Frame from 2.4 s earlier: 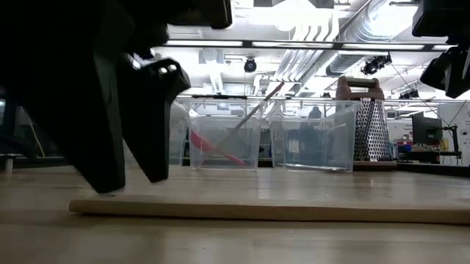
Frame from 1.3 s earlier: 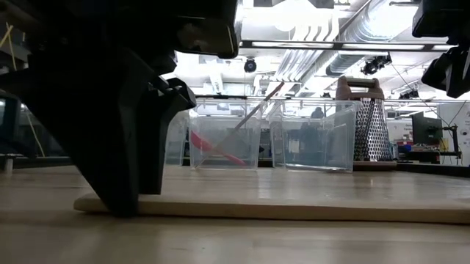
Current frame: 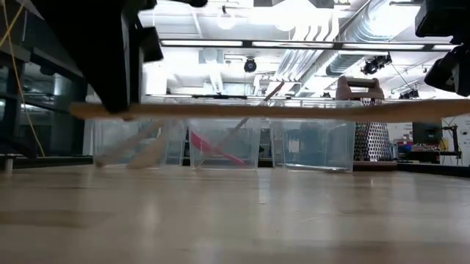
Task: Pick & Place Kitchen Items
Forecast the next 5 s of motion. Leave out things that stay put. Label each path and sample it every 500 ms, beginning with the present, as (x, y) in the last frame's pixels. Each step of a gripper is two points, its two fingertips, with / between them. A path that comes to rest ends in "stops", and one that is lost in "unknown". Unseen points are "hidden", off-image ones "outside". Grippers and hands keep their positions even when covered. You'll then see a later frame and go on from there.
wooden spatula: (279, 111) hidden hidden hidden hidden hidden hidden hidden hidden (161, 22) (165, 50)
robot's left gripper: (132, 83)/(127, 77) outside outside outside outside outside outside outside outside outside (134, 50)/(137, 49)
robot's right gripper: outside/(467, 93) outside/(465, 93) (468, 72)/(451, 87) (452, 70)/(437, 84) (446, 71)/(432, 84) (446, 71)/(432, 84) (440, 70)/(427, 83) (440, 70)/(426, 82) (440, 70)/(426, 82) (417, 72)/(408, 83) (392, 79)/(388, 88)

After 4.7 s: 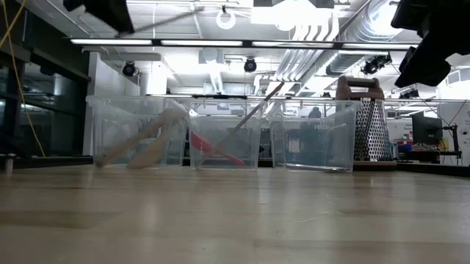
wooden spatula: (161, 22) (168, 69) (164, 104) (156, 123) (151, 129) (146, 134) stops
robot's left gripper: (129, 18)/(132, 16) (138, 64)/(141, 64) (145, 95)/(148, 95) (145, 115)/(147, 115) (143, 122)/(146, 123) (142, 115)/(152, 117) (152, 79)/(161, 76) (157, 36)/(163, 22) (151, 20)/outside (147, 31)/(142, 6) (142, 49)/(139, 27)
robot's right gripper: (406, 74)/(399, 84) (385, 81)/(383, 90) (377, 85)/(376, 93) (373, 87)/(373, 95) (369, 89)/(370, 97) (370, 89)/(371, 97) (373, 88)/(374, 96) (368, 60)/(368, 71) (383, 23)/(374, 39) (389, 22)/(379, 37) (383, 45)/(373, 58)

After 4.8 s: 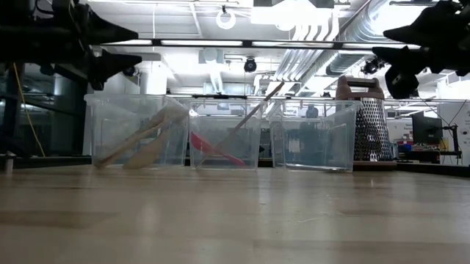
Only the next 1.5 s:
robot's left gripper: (143, 42)/(139, 19) (142, 46)/(137, 26) (138, 34)/(128, 15) (115, 20)/outside
robot's right gripper: (384, 36)/(374, 50) (377, 54)/(369, 66) stops

